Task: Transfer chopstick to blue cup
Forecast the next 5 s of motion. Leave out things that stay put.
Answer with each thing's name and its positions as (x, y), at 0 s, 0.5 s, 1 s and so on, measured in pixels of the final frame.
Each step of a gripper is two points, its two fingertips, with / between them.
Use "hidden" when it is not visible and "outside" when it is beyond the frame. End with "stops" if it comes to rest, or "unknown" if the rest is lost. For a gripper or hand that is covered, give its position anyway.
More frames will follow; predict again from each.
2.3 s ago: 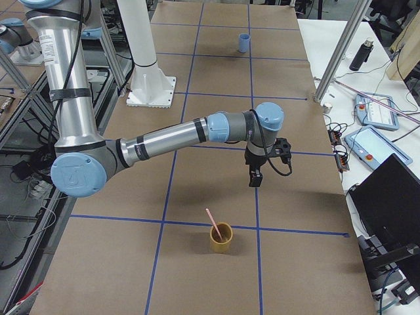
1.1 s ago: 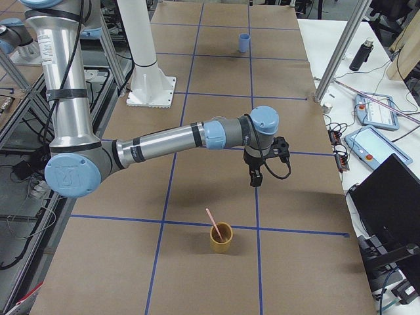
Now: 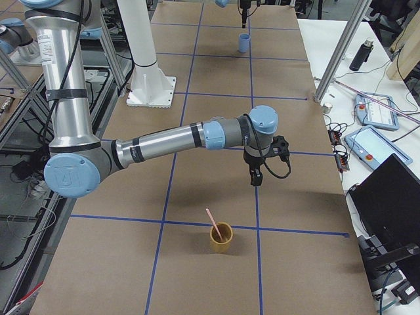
blue cup: (244, 43) (244, 43) (244, 43) (244, 43) (245, 44) (250, 49) (251, 58) (246, 76) (244, 82) (242, 85) (240, 88)
robot's left gripper: (244, 24)/(243, 30) (244, 29)/(243, 34) (246, 31)/(246, 37) (245, 33)/(244, 39) (244, 38)/(244, 41) (248, 41)/(248, 42) (250, 54)/(250, 54) (244, 71)/(244, 72) (240, 80)/(240, 81) stops
robot's right gripper: (248, 163)/(253, 184) (248, 164)/(253, 184) (248, 164)/(253, 184) (248, 162)/(253, 183) (249, 160)/(252, 181) (249, 159)/(252, 179) (249, 169)/(251, 191) (241, 194)/(243, 219) (235, 200)/(237, 227) (215, 198)/(213, 224) (210, 198)/(207, 223)

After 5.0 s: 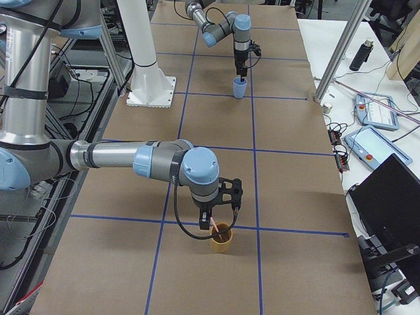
pink chopstick: (215, 226) (215, 226) (215, 226) (215, 226) (215, 226) (215, 226) (215, 227) (215, 227) (211, 225) (208, 221) (205, 214)
robot's left gripper: (239, 78)/(241, 83) (242, 70)/(246, 76) stops
robot's right gripper: (210, 198)/(207, 223) (209, 202)/(203, 226) (209, 204)/(200, 229) (211, 203)/(201, 226) (211, 201)/(201, 224) (211, 202)/(202, 222) (207, 212)/(204, 221) (205, 216)/(205, 219) (205, 216)/(204, 218) (193, 209)/(192, 212) (190, 206)/(189, 208)

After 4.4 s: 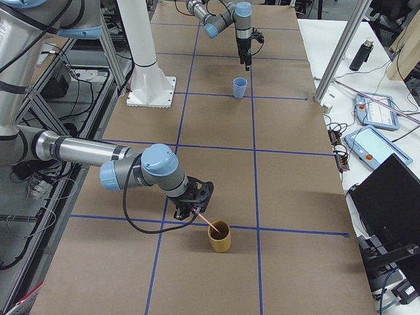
pink chopstick: (208, 222) (206, 215) (209, 204) (225, 182) (241, 140) (250, 99) (246, 78) (242, 61) (240, 70) (239, 76) (236, 82)
robot's left gripper: (242, 66)/(247, 72) (243, 67)/(247, 74) (243, 68)/(248, 74) (245, 65)/(249, 71) (248, 55)/(251, 60) (249, 47)/(252, 52) stops
robot's right gripper: (195, 211)/(194, 213) (190, 207)/(189, 209) (191, 194)/(189, 196) (207, 173)/(206, 176) (235, 128)/(235, 130) (244, 77)/(244, 78) (241, 49)/(241, 50) (238, 48)/(237, 50) (237, 56)/(236, 58) (240, 59)/(237, 62) (249, 59)/(239, 70)

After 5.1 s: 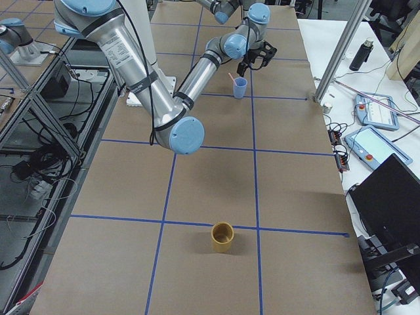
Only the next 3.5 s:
robot's left gripper: (248, 46)/(250, 51) (248, 46)/(250, 51) (250, 39)/(252, 44) (250, 19)/(248, 24) outside/(245, 3) outside stops
robot's right gripper: (251, 64)/(241, 77) (253, 99)/(246, 115) (248, 148)/(248, 168) (246, 165)/(248, 185) (246, 166)/(248, 186) (247, 167)/(249, 187) (246, 170)/(248, 191) (244, 173)/(246, 193)

